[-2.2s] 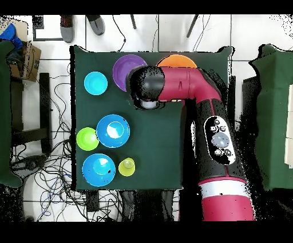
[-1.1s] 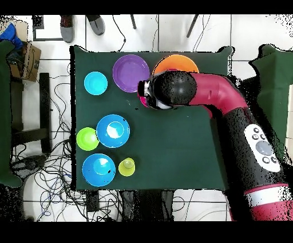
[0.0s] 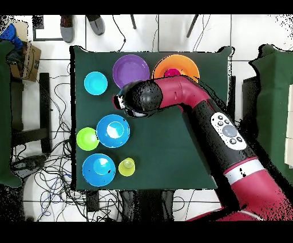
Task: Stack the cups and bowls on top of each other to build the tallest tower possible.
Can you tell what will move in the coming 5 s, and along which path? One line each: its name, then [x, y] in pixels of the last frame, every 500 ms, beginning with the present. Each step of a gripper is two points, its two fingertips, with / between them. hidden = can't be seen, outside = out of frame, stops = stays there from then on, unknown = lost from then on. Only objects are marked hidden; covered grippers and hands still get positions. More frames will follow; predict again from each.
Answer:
gripper: [121, 101]/[130, 98] [127, 102]/[136, 99] [129, 106]/[138, 103] [129, 109]/[137, 106] [127, 116]/[134, 112] [127, 121]/[135, 117] [128, 121]/[135, 117] [126, 124]/[133, 120] [123, 128]/[130, 124] [123, 129]/[130, 125] [123, 131]/[129, 126]

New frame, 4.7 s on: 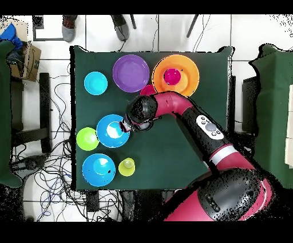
blue bowl: [113, 131] [113, 131] [113, 131] [113, 131] [113, 131] [113, 134] [112, 137] [114, 136] [118, 131] [123, 129] [130, 124]
gripper: [123, 129]/[130, 125] [123, 131]/[129, 127] [122, 132]/[129, 128] [122, 132]/[129, 128] [122, 132]/[129, 128] [123, 131]/[124, 131] [124, 132]/[124, 132] [125, 132]/[125, 132] [131, 127]/[131, 127] [137, 126]/[137, 126] [143, 120]/[143, 120]

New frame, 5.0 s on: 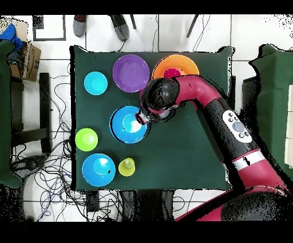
blue bowl: [130, 124] [140, 115] [148, 104] [152, 95] [159, 89] [166, 87] [174, 86] [176, 81] [172, 77] [168, 75] [170, 73]
gripper: [143, 120]/[143, 120] [153, 109]/[153, 109] [161, 98]/[161, 98] [164, 90]/[164, 90] [170, 84]/[170, 84] [176, 81]/[176, 81] [183, 80]/[183, 80] [186, 76]/[186, 76] [182, 70]/[182, 70] [178, 68]/[178, 68] [178, 65]/[178, 65]

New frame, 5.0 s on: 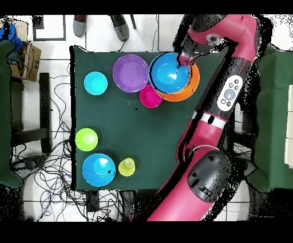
blue bowl: [170, 73] [171, 71] [175, 72] [179, 72] [180, 72] [180, 72] [179, 73] [176, 72] [171, 71] [171, 73] [172, 73]
gripper: [178, 65]/[178, 65] [179, 62]/[179, 62] [183, 63]/[183, 63] [186, 64]/[186, 64] [188, 63]/[188, 63] [188, 63]/[188, 63] [187, 66]/[187, 66] [184, 64]/[184, 64] [179, 62]/[179, 62] [178, 65]/[178, 65] [178, 66]/[178, 66]

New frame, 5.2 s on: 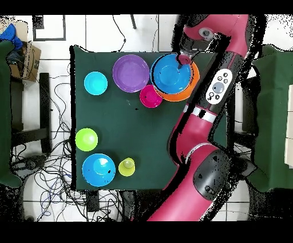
blue bowl: [172, 74] [174, 74] [175, 74] [176, 76] [175, 78] [177, 79] [179, 78] [180, 78] [182, 79] [183, 79] [179, 78]
gripper: [179, 66]/[179, 66] [181, 66]/[181, 66] [182, 66]/[182, 66] [183, 68]/[183, 68] [181, 71]/[181, 71] [183, 69]/[183, 69] [184, 68]/[184, 68] [184, 68]/[184, 68] [188, 69]/[188, 69] [188, 69]/[188, 69] [184, 68]/[184, 68]

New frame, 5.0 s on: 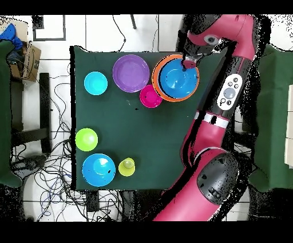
blue bowl: [179, 78] [179, 80] [180, 82] [179, 84] [180, 84] [180, 84] [179, 85] [176, 84] [174, 83] [174, 81] [175, 79]
gripper: [184, 68]/[184, 68] [183, 70]/[183, 70] [184, 73]/[184, 73] [182, 74]/[182, 74] [183, 73]/[183, 73] [183, 73]/[183, 73] [182, 74]/[182, 74] [180, 73]/[180, 73] [177, 72]/[177, 72] [177, 69]/[177, 69] [178, 67]/[178, 67]

